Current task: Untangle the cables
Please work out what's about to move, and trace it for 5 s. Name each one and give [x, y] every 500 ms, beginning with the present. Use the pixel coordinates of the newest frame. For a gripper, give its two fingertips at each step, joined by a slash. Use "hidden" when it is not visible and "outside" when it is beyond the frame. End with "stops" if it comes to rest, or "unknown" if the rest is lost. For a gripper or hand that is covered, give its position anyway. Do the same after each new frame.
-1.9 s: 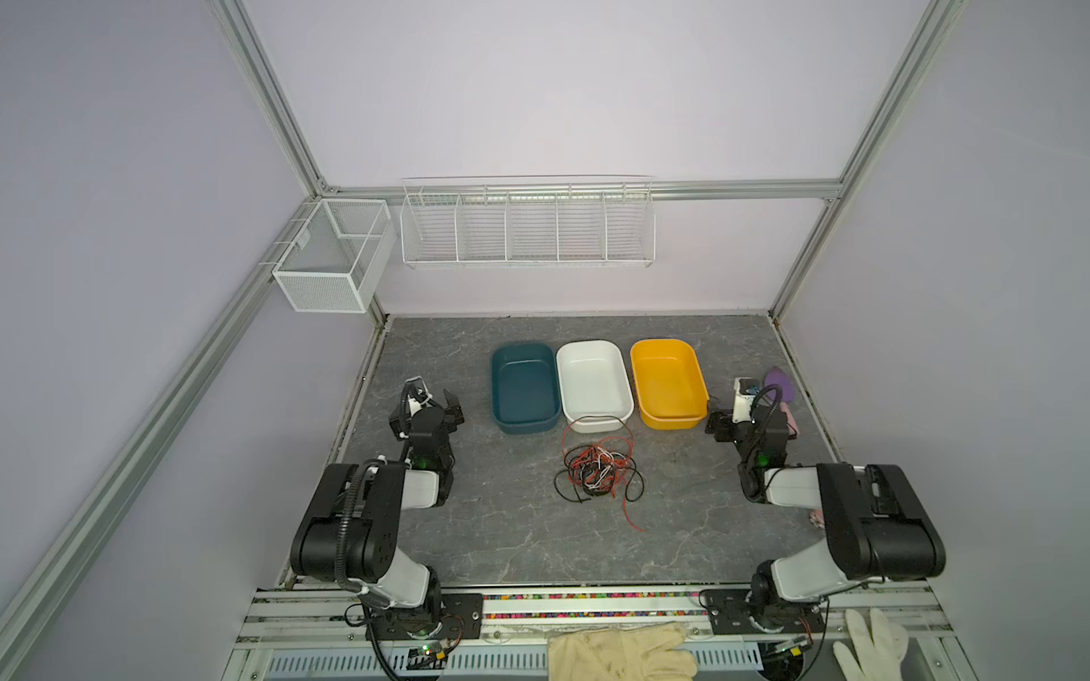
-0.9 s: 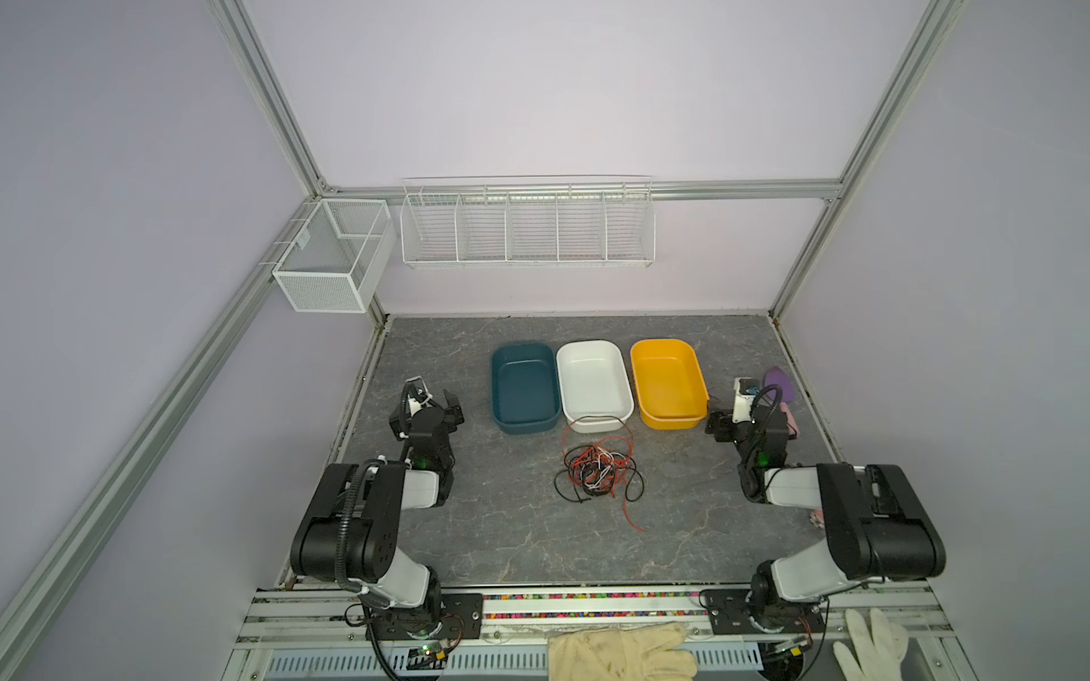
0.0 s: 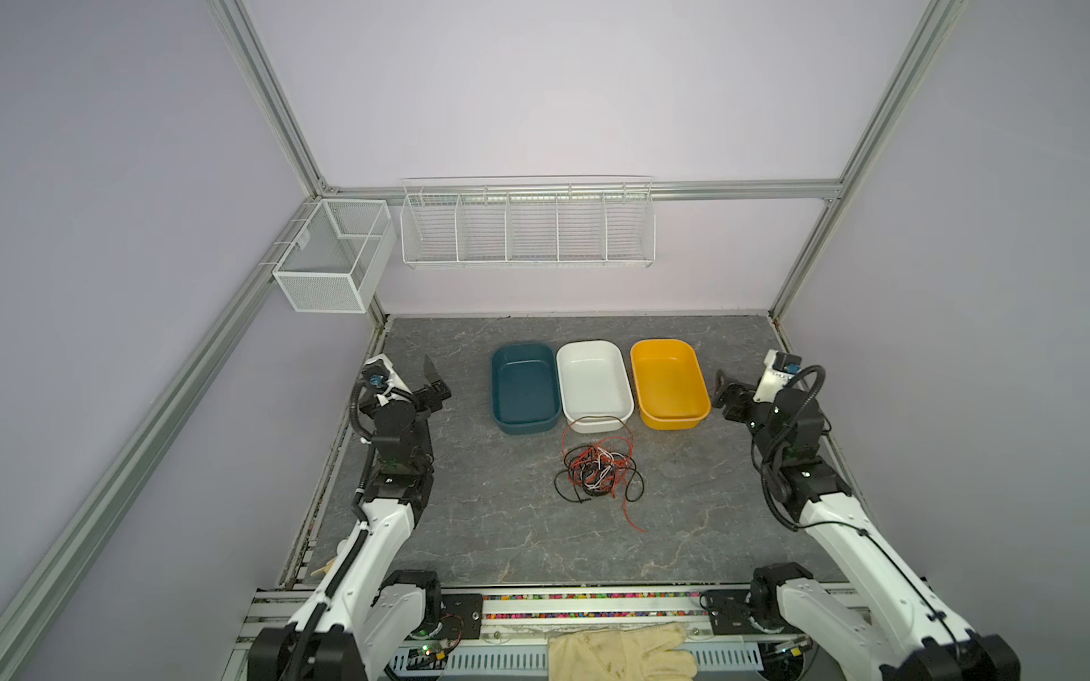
black cable: [601, 472] [601, 472] [601, 472] [601, 472] [601, 472] [600, 474] [595, 481] [598, 482] [609, 463] [623, 442] [640, 418]
black cable: [593, 475] [593, 475] [593, 475] [593, 475] [593, 475] [591, 478] [586, 489] [583, 497] stops
white cable: [598, 466] [598, 466] [598, 466] [598, 466] [598, 466] [596, 470] [588, 482] stops
left gripper: [427, 358]/[407, 364] [451, 363]/[433, 375] [508, 418]/[496, 421] [537, 461]/[530, 455] [552, 484]/[545, 468] [563, 490]/[557, 474] [568, 493]/[564, 481] [571, 496]/[567, 487] [574, 498]/[571, 490] [575, 491]/[570, 483] [573, 475]/[566, 465]
right gripper: [717, 375]/[729, 378] [685, 397]/[697, 409] [632, 458]/[643, 454] [615, 475]/[623, 466] [606, 472]/[612, 461] [602, 472]/[607, 465] [594, 475]/[598, 470] [594, 470]/[598, 467] [618, 449]/[621, 446] [640, 428]/[644, 424] [661, 406]/[665, 403]

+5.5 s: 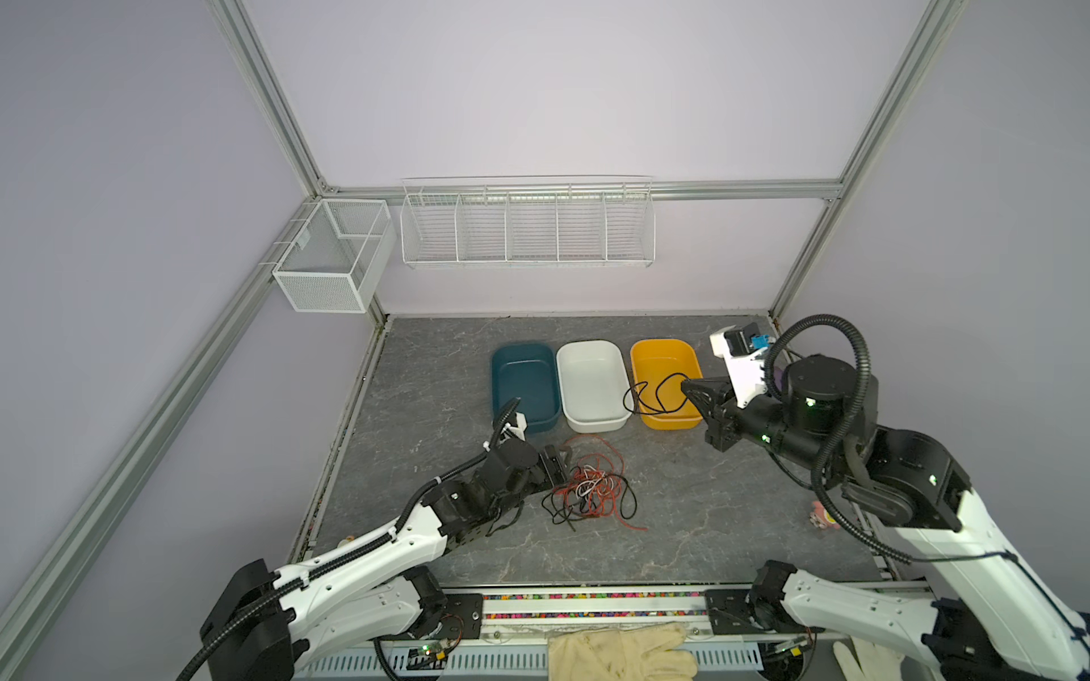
black cable: [656, 395] [628, 378] [601, 375] [591, 383] stops
left gripper: [571, 460]/[562, 448] [532, 404]/[518, 407] [522, 397]/[506, 402] [516, 398]/[501, 403] [514, 398]/[498, 403] [514, 398]/[499, 403] [516, 400]/[500, 405] [518, 402]/[502, 408] [520, 405]/[504, 410] [521, 407]/[506, 412] [536, 417]/[522, 420]
right gripper: [681, 386]/[685, 383] [650, 363]/[653, 359] [616, 356]/[620, 352] [601, 366]/[605, 362] [595, 375]/[599, 368] [598, 373]/[605, 362] [598, 386]/[605, 372] [581, 445]/[589, 430] [562, 509]/[570, 496] [558, 509]/[566, 498] [559, 512]/[564, 506]

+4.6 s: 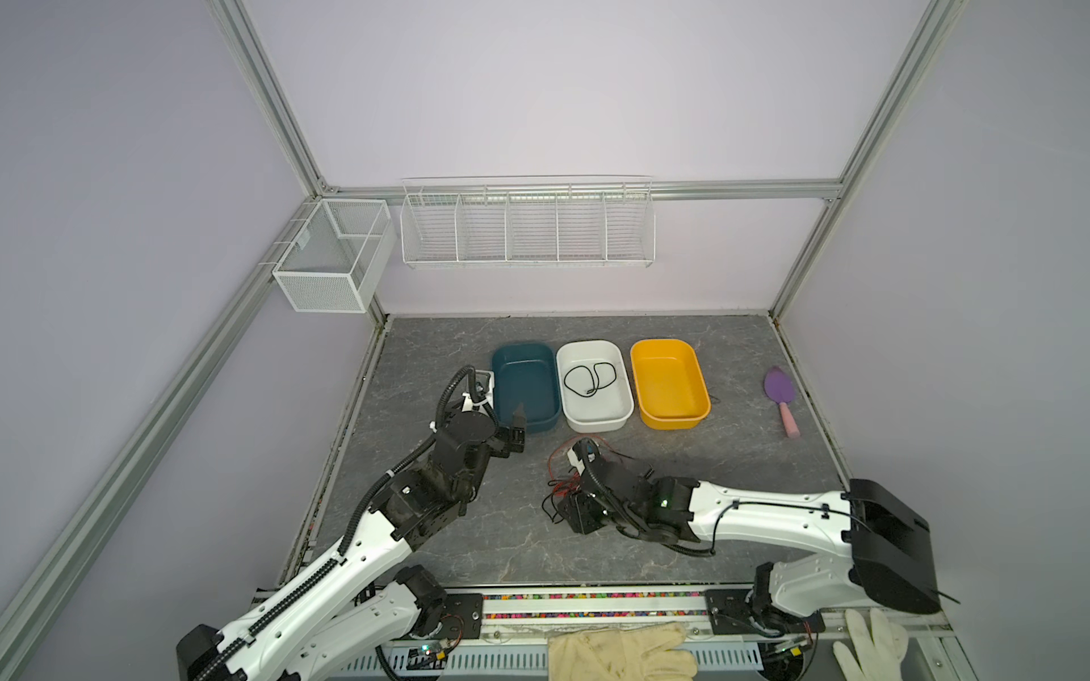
black cable: [584, 499] [584, 499] [589, 497] [598, 494] [611, 484] [598, 472] [600, 445] [604, 434] [607, 432] [615, 426] [620, 424]
white cable: [586, 489] [586, 489] [592, 489] [601, 490] [610, 487] [593, 497] [595, 482] [596, 474] [593, 475] [589, 470] [584, 465]
left gripper: [521, 407]/[506, 412] [540, 422]/[527, 424] [555, 438]/[541, 436] [565, 446]/[552, 444] [567, 446]/[554, 446] [569, 449]/[555, 448] [578, 463]/[568, 458] [588, 484]/[584, 472] [586, 486]/[583, 475] [579, 482]/[576, 475] [569, 478]/[566, 473]
right gripper: [557, 509]/[565, 499] [560, 512]/[564, 506] [573, 498]/[577, 494] [593, 477]/[596, 473] [599, 439]/[603, 436] [603, 398]/[606, 395] [610, 363]/[613, 359] [614, 345]/[617, 342] [626, 338]/[629, 335] [654, 329]/[657, 324] [682, 332]/[686, 327]

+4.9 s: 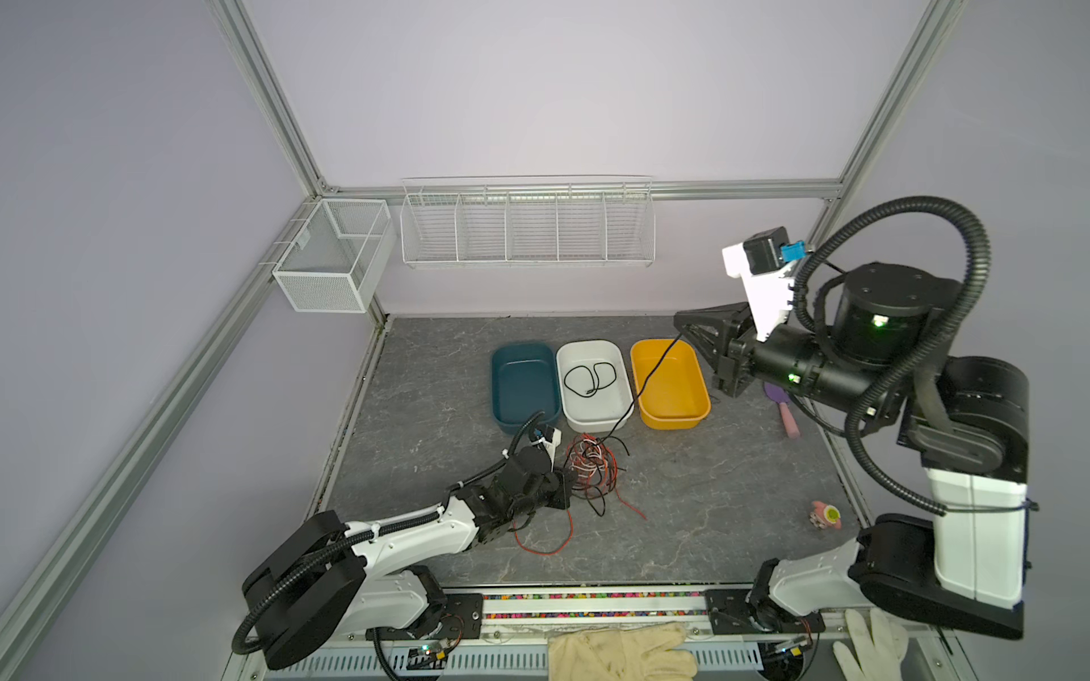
black cable: [620, 422] [620, 431] [585, 459] [573, 452] [566, 448] [561, 432] [562, 399] [568, 392] [572, 400] [571, 406] [578, 416]
red cable: [581, 489] [576, 485] [563, 488] [554, 494] [550, 497] [545, 498] stops
white cable: [586, 466] [579, 460] [568, 466] [562, 471] [559, 473] [555, 474] stops
left gripper: [574, 480]/[571, 475] [557, 473]/[554, 468] [551, 464]/[547, 459] [553, 450]/[550, 447] [551, 448]/[547, 444] [550, 428]/[546, 424] [558, 378]/[553, 374] [564, 363]/[559, 360] [564, 373]/[559, 369] [560, 385]/[553, 382] [554, 402]/[542, 400]
right gripper: [674, 322]/[678, 317] [703, 361]/[707, 356] [657, 429]/[664, 426] [613, 457]/[626, 448] [584, 463]/[598, 451] [576, 471]/[591, 459] [578, 494]/[595, 481] [590, 478]/[614, 455] [584, 454]/[610, 431] [586, 445]/[600, 434] [607, 436]/[612, 432]

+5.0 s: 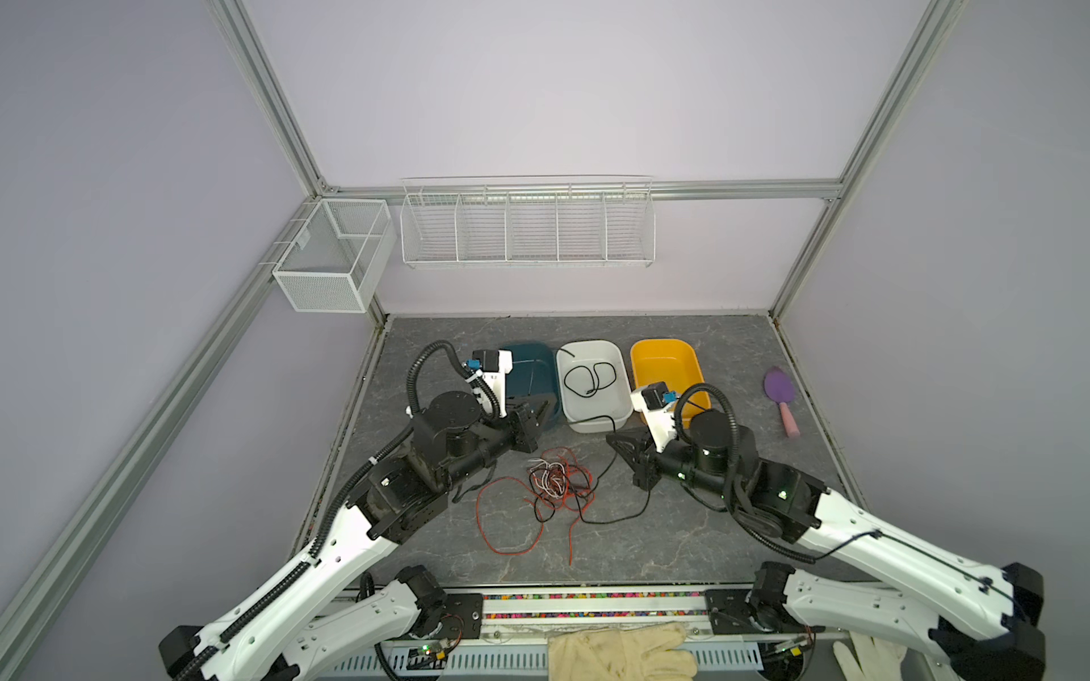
black cable: [577, 417] [590, 396] [603, 374] [603, 365] [592, 372] [586, 382] stops
left gripper: [555, 402]/[543, 400] [541, 405]/[528, 405] [527, 409]/[512, 411] [522, 403]/[507, 407] [519, 395]/[504, 400] [511, 395]/[496, 400] [513, 395]/[497, 400] [515, 398]/[500, 403] [518, 400]/[503, 406] stops
right gripper: [606, 438]/[611, 434] [618, 407]/[622, 404] [629, 377]/[633, 374] [628, 361]/[632, 357] [612, 366]/[615, 360] [599, 374]/[603, 368] [597, 380]/[602, 370] [587, 418]/[594, 407] [576, 456]/[585, 444] [570, 478]/[579, 466] [569, 480]/[576, 471]

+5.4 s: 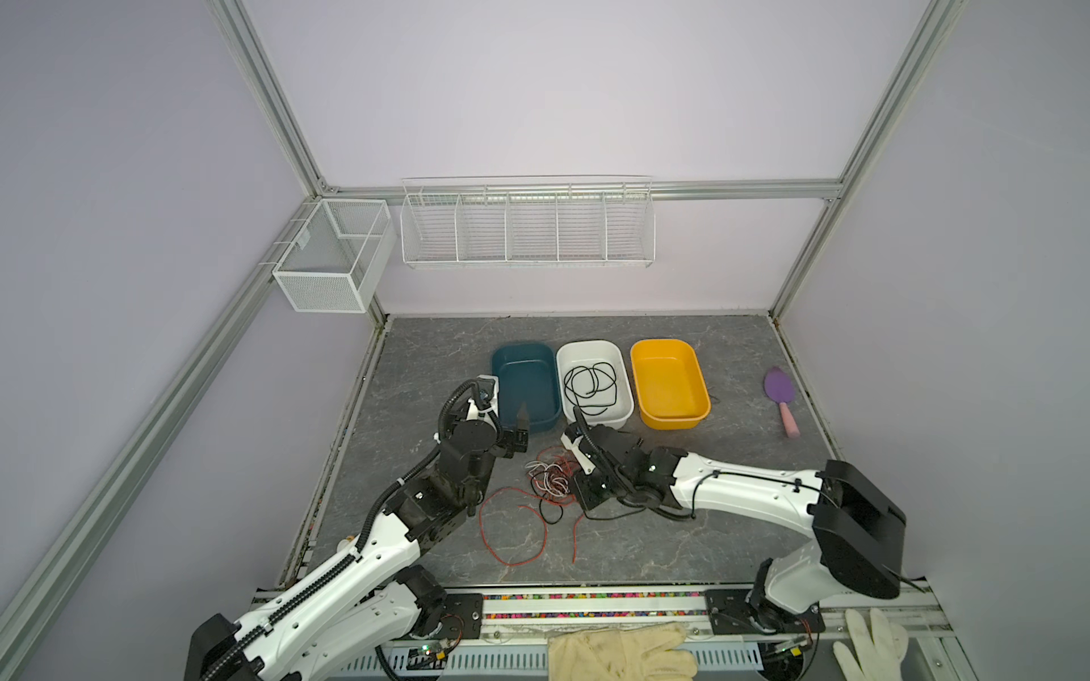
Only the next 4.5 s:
black cable: [588, 494] [589, 492] [590, 487] [591, 482] [591, 482] [589, 482] [586, 478] [584, 473] [571, 455] [559, 421]
red cable: [535, 506] [542, 506] [549, 504] [552, 501] [552, 501] [552, 501] [550, 504] [549, 508] [557, 511] [561, 512]
left gripper: [526, 407]/[511, 412] [537, 415]/[523, 418] [549, 443]/[537, 439] [558, 480]/[547, 469] [555, 489]/[545, 480] [555, 487]/[550, 482] [551, 479]/[546, 475] [547, 471]/[542, 468] [534, 455]/[529, 452] [518, 425]/[513, 421]
right gripper: [569, 482]/[574, 475] [574, 474]/[579, 469] [579, 467]/[584, 462] [580, 463]/[585, 457] [579, 461]/[584, 456] [576, 466]/[581, 461] [581, 465]/[586, 460] [586, 464]/[591, 459] [596, 467]/[601, 462] [601, 473]/[606, 468]

